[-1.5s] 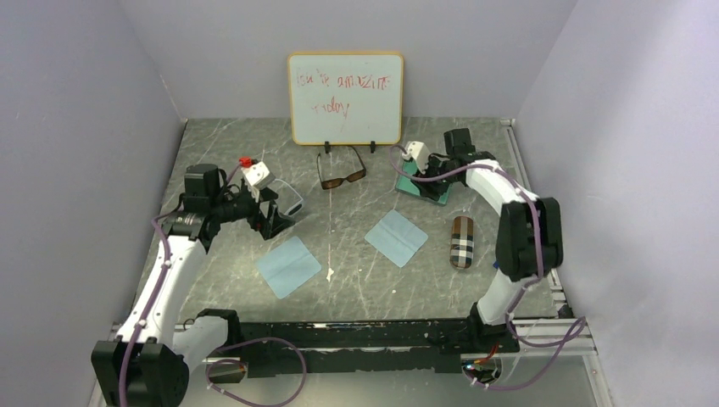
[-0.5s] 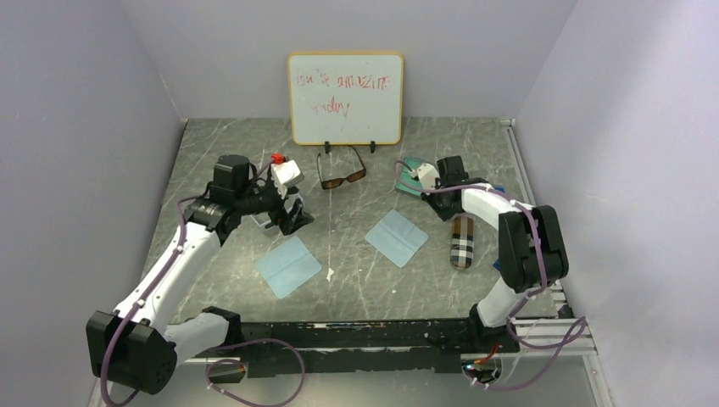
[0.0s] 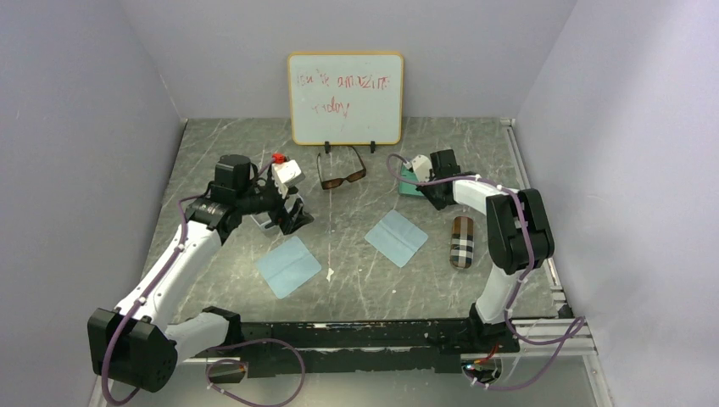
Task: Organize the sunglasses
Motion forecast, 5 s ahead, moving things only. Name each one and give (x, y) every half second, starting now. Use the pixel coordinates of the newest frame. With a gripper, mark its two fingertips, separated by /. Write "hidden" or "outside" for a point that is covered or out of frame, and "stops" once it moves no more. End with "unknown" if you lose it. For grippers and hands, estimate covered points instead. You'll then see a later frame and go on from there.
green open glasses case: (425, 180) (425, 180) (426, 180) (426, 180) (421, 178) (401, 175) (395, 174) stops
robot's left gripper: (299, 192)/(313, 218) (298, 192)/(313, 218) (298, 193)/(313, 219) (296, 193)/(312, 220) (296, 193)/(311, 219) (296, 193)/(311, 219) (296, 194)/(311, 221) (327, 184)/(340, 211) (307, 185)/(324, 210) (300, 182)/(318, 208) (293, 178)/(313, 203)
robot's right gripper: (436, 204)/(438, 202) (433, 205)/(438, 200) (463, 206)/(472, 195) (450, 202)/(458, 189) (444, 195)/(452, 183) (418, 193)/(427, 182) (417, 200)/(427, 189) (419, 199)/(431, 186) (396, 220)/(406, 207) (385, 215)/(394, 201) (381, 211)/(390, 196)

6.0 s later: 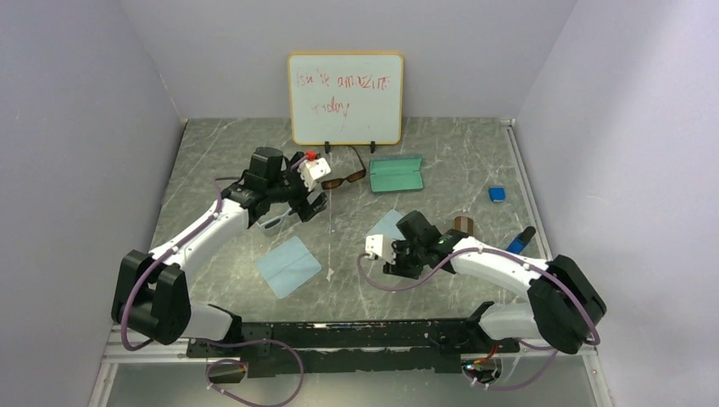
light blue cleaning cloth: (397, 237) (397, 237) (397, 237) (398, 241) (401, 250) (403, 254) (403, 254) (403, 254) (399, 248) (390, 237) (386, 233)
robot's left gripper: (311, 180)/(325, 207) (309, 183)/(323, 210) (308, 182)/(323, 209) (309, 182)/(323, 209) (309, 182)/(324, 209) (308, 182)/(323, 209) (303, 187)/(319, 215) (303, 187)/(319, 214) (303, 187)/(319, 214) (292, 182)/(311, 208) (296, 184)/(313, 211)
robot's right gripper: (399, 272)/(399, 259) (394, 269)/(395, 257) (396, 265)/(397, 256) (400, 265)/(400, 264) (420, 286)/(419, 275) (387, 235)/(392, 223) (392, 232)/(398, 222) (387, 228)/(390, 224) (385, 225)/(385, 224) (360, 213)/(360, 213) (359, 204)/(365, 191)

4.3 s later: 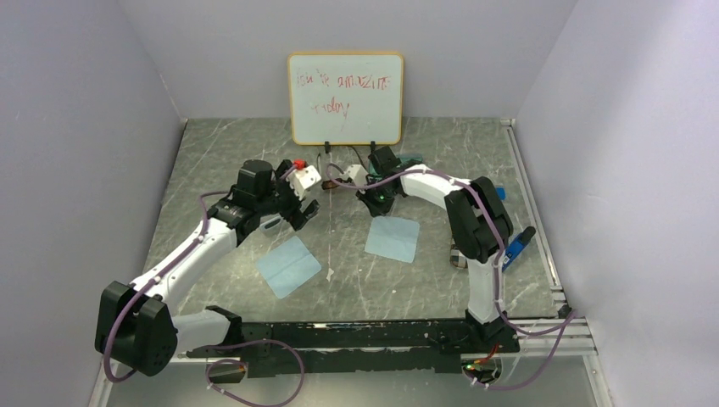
light blue cleaning cloth: (392, 238) (387, 235) (383, 231) (381, 229) stops
robot's left gripper: (298, 185)/(316, 212) (288, 181)/(308, 207) (335, 209)/(344, 240) (355, 228)/(357, 254) (360, 231)/(361, 252) (365, 236)/(365, 249) (361, 237)/(360, 255) (362, 237)/(363, 249) (361, 244)/(361, 244) stops
robot's right gripper: (372, 216)/(372, 215) (344, 216)/(348, 206) (411, 199)/(419, 186) (428, 207)/(436, 197) (431, 206)/(439, 196) (431, 206)/(439, 196) (427, 222)/(432, 211) (426, 225)/(430, 214) (417, 241)/(419, 231) (409, 252)/(408, 244) (398, 249)/(396, 241)

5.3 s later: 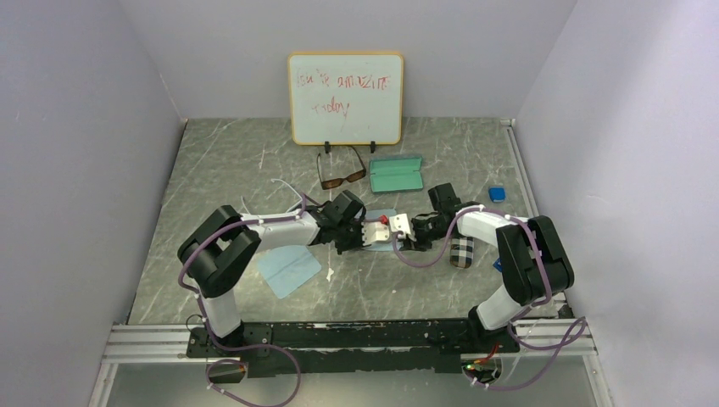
robot's left gripper: (357, 246)/(357, 246) (353, 247)/(353, 247) (353, 246)/(353, 246) (353, 244)/(353, 244) (353, 244)/(353, 244) (353, 244)/(353, 244) (353, 244)/(353, 244) (350, 237)/(350, 237) (351, 233)/(351, 233) (351, 228)/(351, 228) (350, 225)/(350, 225)
robot's right gripper: (399, 250)/(398, 242) (397, 249)/(396, 242) (397, 248)/(396, 240) (399, 249)/(397, 240) (394, 257)/(391, 248) (390, 255)/(388, 248) (388, 249)/(388, 249) (388, 244)/(388, 243) (388, 233)/(388, 233) (385, 225)/(385, 224) (384, 220)/(384, 220)

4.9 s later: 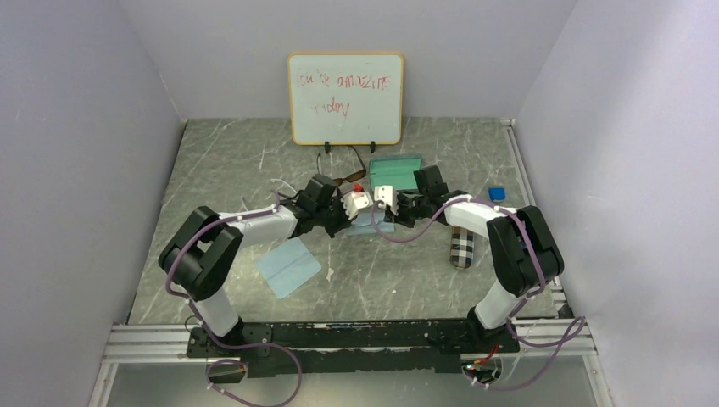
robot's right gripper: (384, 220)/(384, 220) (385, 216)/(385, 216) (385, 216)/(385, 216) (388, 217)/(388, 217) (388, 217)/(389, 217) (388, 215)/(388, 214) (387, 215)/(388, 212) (391, 214)/(392, 211) (401, 224)/(401, 220) (405, 221)/(405, 217) (405, 231)/(405, 224)

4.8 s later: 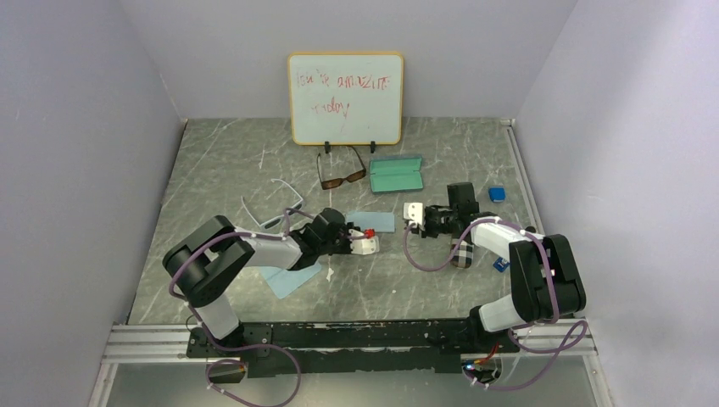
robot's right gripper: (405, 228)/(405, 223) (401, 241)/(400, 233) (394, 241)/(393, 233) (394, 239)/(393, 231) (394, 239)/(393, 231) (395, 239)/(394, 231) (393, 238)/(392, 229) (388, 237)/(387, 230) (386, 234)/(386, 232) (385, 233)/(385, 233) (386, 229)/(386, 228)

